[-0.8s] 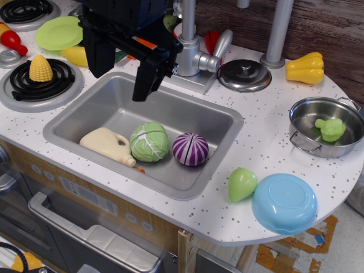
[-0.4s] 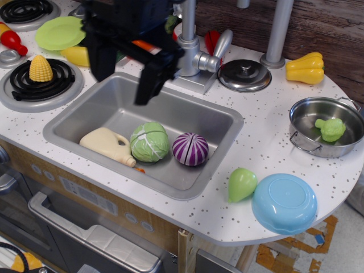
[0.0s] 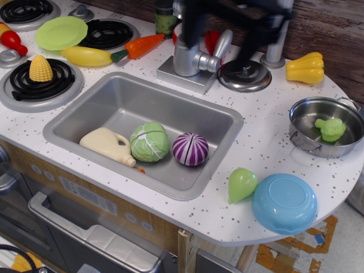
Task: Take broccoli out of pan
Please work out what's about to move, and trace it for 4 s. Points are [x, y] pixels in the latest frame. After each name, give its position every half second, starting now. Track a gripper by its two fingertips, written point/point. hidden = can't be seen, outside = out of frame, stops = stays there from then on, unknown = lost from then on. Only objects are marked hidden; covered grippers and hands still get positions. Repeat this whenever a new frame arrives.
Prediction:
green toy broccoli: [331, 129] [331, 129] [331, 129] [331, 129] [331, 129] [326, 129] [320, 129] [317, 124] [318, 114]
black robot gripper: [189, 47]/[237, 69] [248, 75]/[294, 94] [292, 94]/[337, 109] [310, 99]/[353, 112] [307, 110]/[348, 121] [302, 117]/[343, 126] [297, 131]/[338, 140] [301, 129]/[334, 139] [301, 122]/[332, 130]

